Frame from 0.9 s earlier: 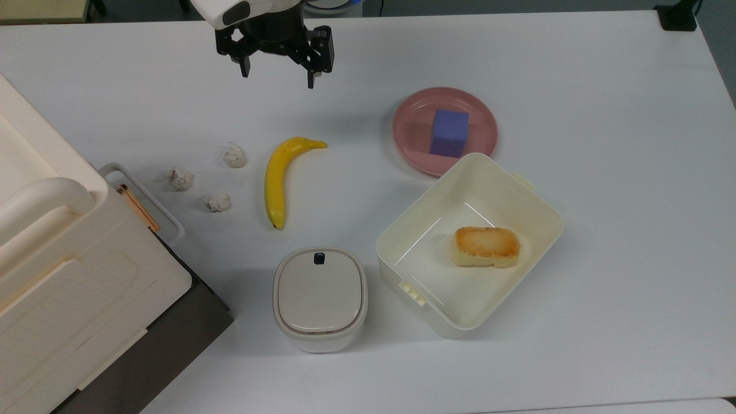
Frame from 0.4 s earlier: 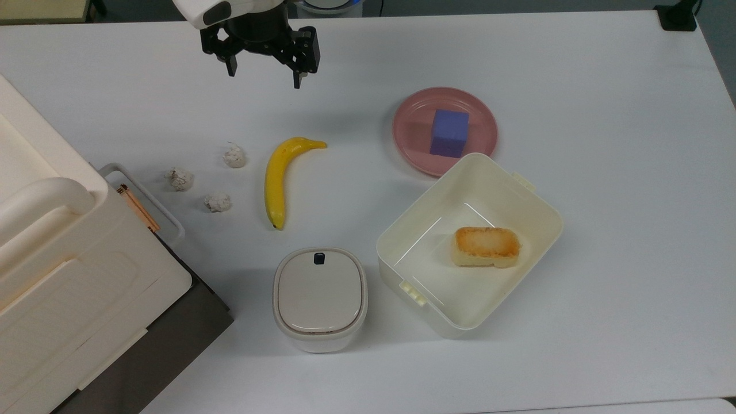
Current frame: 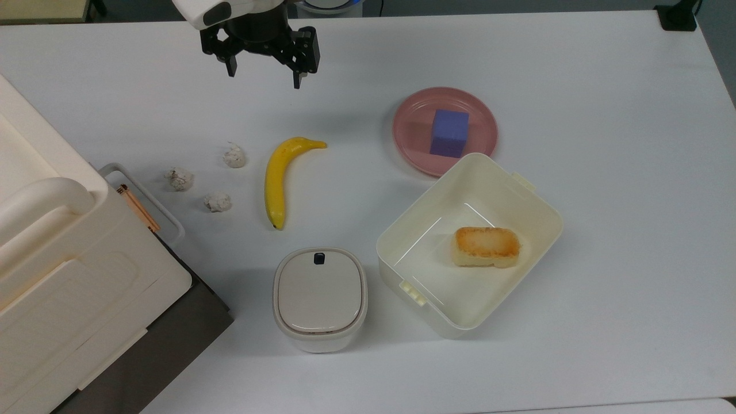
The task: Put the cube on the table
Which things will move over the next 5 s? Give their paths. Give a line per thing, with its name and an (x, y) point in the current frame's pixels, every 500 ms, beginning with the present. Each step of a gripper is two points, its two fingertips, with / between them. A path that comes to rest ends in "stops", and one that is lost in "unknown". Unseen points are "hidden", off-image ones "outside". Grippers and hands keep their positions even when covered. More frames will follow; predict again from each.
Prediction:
gripper: (234, 75)/(294, 85) (234, 75)/(294, 85) (234, 75)/(294, 85) (232, 75)/(292, 85) (232, 75)/(292, 85) (232, 75)/(292, 85) (232, 75)/(292, 85) (233, 76)/(292, 86) (259, 81)/(319, 88) (333, 91)/(391, 91) (383, 125)/(436, 124)

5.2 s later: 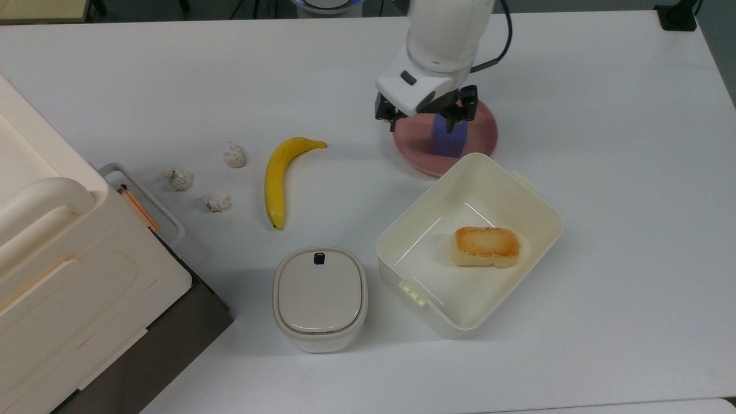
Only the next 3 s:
purple cube: (450, 133) (450, 133) (450, 133) (431, 126) (359, 131) (328, 170) (324, 187)
gripper: (395, 129)/(447, 129) (425, 127)/(474, 128) (431, 141)/(474, 141) (430, 128)/(459, 128) (328, 131)/(359, 132) (307, 161)/(358, 168) (251, 93)/(308, 102)

